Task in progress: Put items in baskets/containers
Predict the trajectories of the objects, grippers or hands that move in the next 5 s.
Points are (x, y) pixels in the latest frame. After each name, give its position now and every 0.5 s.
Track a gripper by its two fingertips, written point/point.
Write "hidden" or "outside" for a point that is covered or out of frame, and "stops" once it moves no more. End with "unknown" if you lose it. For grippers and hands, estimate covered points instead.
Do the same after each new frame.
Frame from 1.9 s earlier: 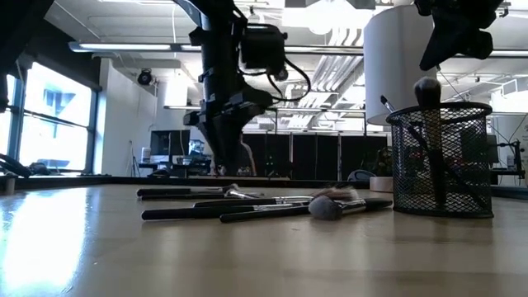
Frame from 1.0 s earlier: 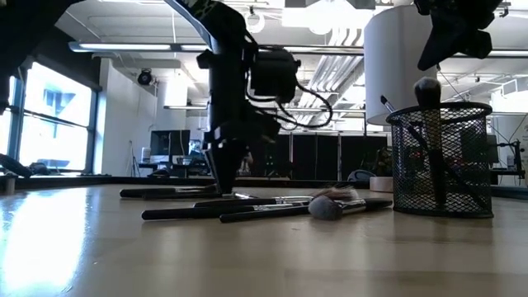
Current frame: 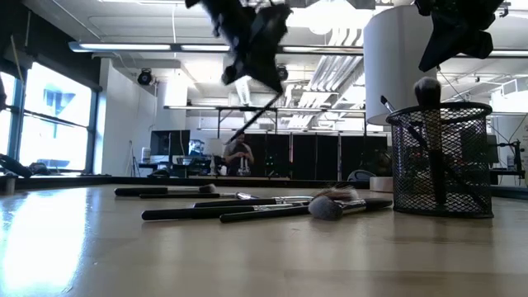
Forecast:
small eyeshadow brush: (255, 117) hidden (421, 107) (419, 136) (431, 158) stops
robot's left gripper: (283, 92)/(283, 92) outside (424, 10)/(424, 10) (416, 53)/(421, 48) (381, 20)/(386, 6) (264, 9)/(264, 8) (181, 3)/(180, 3) (154, 20)/(154, 20) (140, 27)/(140, 27) (137, 14)/(136, 14) (134, 19)/(133, 19)
robot's right gripper: (421, 71)/(421, 71) (422, 72)/(422, 72) (429, 71)/(429, 71) (432, 69)/(432, 69) (433, 66)/(433, 66) (382, 47)/(382, 47) (281, 58)/(281, 58) (249, 140)/(249, 140) (237, 179)/(247, 180) (244, 198)/(254, 198) (248, 198)/(249, 198)

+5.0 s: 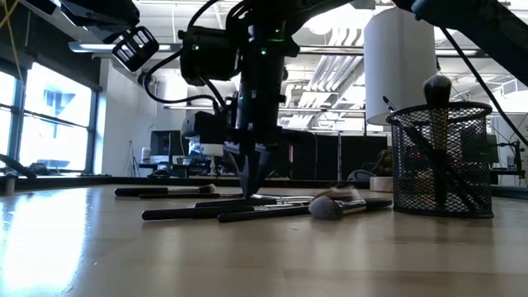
blending brush with silver ferrule: (274, 199) (280, 80) (354, 27) (412, 83) (417, 143) (419, 149) stops
thick brush with brown angled head: (165, 191) (165, 191) (165, 191) (165, 191) (165, 191) (166, 188) (167, 184) (167, 180) (278, 84) (395, 9) (435, 38)
robot's left gripper: (134, 19)/(133, 19) (135, 18)/(134, 17) (155, 10)/(155, 10) (182, 12)/(182, 12) (201, 50)/(201, 38) (216, 121)/(220, 117) (204, 194)/(202, 195) (201, 186)/(201, 186) (284, 84)/(284, 84) outside outside
robot's right gripper: (248, 197)/(249, 197) (271, 76)/(271, 76) outside (391, 32)/(391, 32) (405, 35)/(403, 43) (402, 55)/(403, 62) (393, 65)/(394, 69) (396, 68)/(397, 72) (413, 82)/(413, 84) (418, 85)/(418, 86) (421, 84)/(421, 85)

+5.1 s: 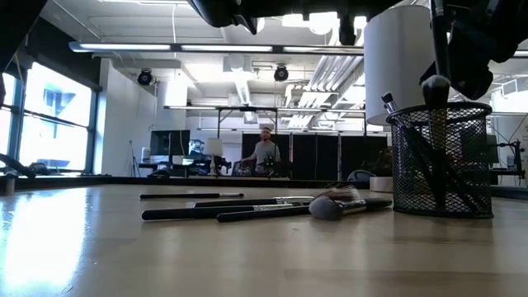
blending brush with silver ferrule: (419, 149) (419, 149) (427, 151) (436, 153) stops
thick brush with brown angled head: (440, 41) (433, 54) (432, 107) (436, 152) stops
long thin black brush: (191, 196) (191, 196) (191, 196) (191, 196) (191, 196) (191, 196) (191, 196) (191, 196) (196, 192) (286, 112) (391, 26)
large dark powder brush: (439, 140) (439, 140) (450, 139) (461, 137) stops
slim angled liner brush: (435, 153) (435, 153) (442, 151) (450, 148) stops
robot's left gripper: outside outside (432, 25)/(438, 16) (418, 18)/outside (279, 105)/(283, 100) (232, 169)/(235, 167) (245, 182)/(247, 182) (242, 200)/(244, 201) (247, 198)/(247, 198) (326, 92)/(326, 92) outside
robot's right gripper: (421, 84)/(421, 85) (422, 85)/(421, 86) (423, 85)/(422, 86) (423, 84)/(422, 86) (419, 85)/(418, 86) (418, 86)/(418, 87) (417, 85)/(417, 86) (409, 79)/(409, 80) (413, 81)/(414, 82) (466, 93)/(466, 94) (515, 50)/(513, 52)

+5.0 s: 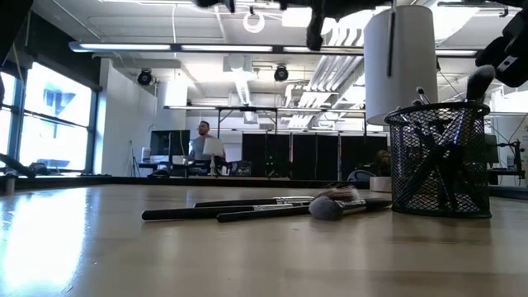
long thin black brush: (391, 26) (416, 84) (429, 155) stops
robot's left gripper: outside (427, 19)/(428, 17) (434, 23)/(443, 10) (347, 44)/(351, 38) (302, 121)/(306, 117) (301, 129)/(306, 126) (311, 142)/(315, 140) (321, 144)/(328, 141) (324, 171)/(331, 170) (320, 175)/(327, 174) (320, 204)/(323, 204)
robot's right gripper: (515, 50)/(513, 52) outside outside outside/(526, 49) (510, 50)/(508, 52) (497, 51)/(496, 53) (490, 51)/(489, 53) (481, 53)/(480, 54) (470, 52)/(469, 54) (478, 53)/(477, 55) (493, 61)/(492, 62)

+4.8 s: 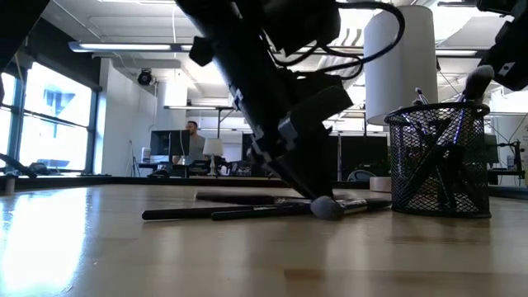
fluffy fan brush: (276, 199) (272, 188) (361, 17) (409, 18) (422, 70) (431, 128) (433, 140) stops
robot's left gripper: (320, 206)/(327, 206) (318, 183)/(318, 183) outside outside (432, 44)/(433, 43) (443, 57)/(460, 40) (382, 17)/(394, 5) (324, 36)/(324, 35) (177, 27)/(177, 27) (133, 30)/(133, 30) (123, 37)/(123, 37)
robot's right gripper: (492, 58)/(490, 59) (498, 64)/(497, 65) (498, 66)/(496, 68) (497, 64)/(496, 65) (524, 64)/(522, 66) (522, 66)/(520, 68) (493, 68)/(491, 70) (494, 55)/(494, 56) outside (325, 124)/(312, 126) (334, 218)/(315, 211)

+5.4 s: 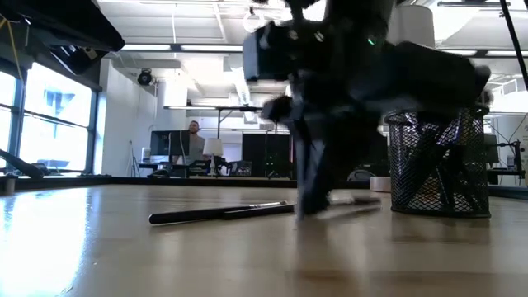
small eyeshadow brush: (434, 156) (434, 156) (434, 156) (434, 156) (434, 156) (434, 156) (434, 156) (434, 156) (453, 155) (464, 154) (464, 154)
blending brush with silver ferrule: (438, 152) (438, 152) (438, 152) (438, 152) (438, 152) (438, 152) (438, 152) (438, 152) (457, 152) (469, 152) (469, 152)
thick brush with brown angled head: (436, 152) (436, 152) (436, 152) (436, 152) (436, 152) (436, 152) (436, 152) (436, 152) (456, 152) (469, 152) (469, 152)
long thin black brush: (429, 155) (429, 155) (429, 155) (429, 155) (429, 155) (429, 155) (429, 155) (429, 155) (449, 155) (461, 155) (461, 155)
fluffy fan brush: (433, 140) (433, 141) (434, 141) (434, 142) (434, 142) (434, 142) (434, 142) (434, 142) (451, 143) (462, 144) (462, 144)
gray-tipped blush brush: (340, 202) (374, 156) (408, 110) (438, 84) (454, 140) (454, 140) (454, 140) (454, 140) (474, 140) (486, 140) (486, 140)
black mesh cup: (438, 159) (438, 159) (438, 159) (438, 159) (438, 159) (438, 159) (438, 159) (438, 159) (459, 160) (472, 161) (472, 161)
large dark powder brush: (461, 137) (461, 137) (461, 137) (461, 137) (460, 137) (460, 137) (460, 137) (460, 137) (478, 141) (488, 144) (488, 144)
slim angled liner brush: (450, 148) (450, 148) (450, 148) (450, 148) (450, 148) (450, 148) (450, 148) (450, 148) (469, 150) (481, 151) (481, 151)
robot's left gripper: (121, 43)/(121, 43) (122, 43)/(122, 43) (144, 41)/(144, 41) (158, 32)/(158, 32) (162, 39)/(161, 23) (276, 59)/(281, 51) (324, 153)/(332, 149) (325, 182)/(335, 180) (321, 211)/(331, 210) (317, 193)/(326, 192) (327, 192)/(338, 192)
robot's right gripper: (310, 204)/(308, 203) outside outside (420, 10)/(416, 21) outside/(418, 17) outside/(415, 3) outside/(416, 3) outside/(417, 6) outside/(418, 5) outside outside

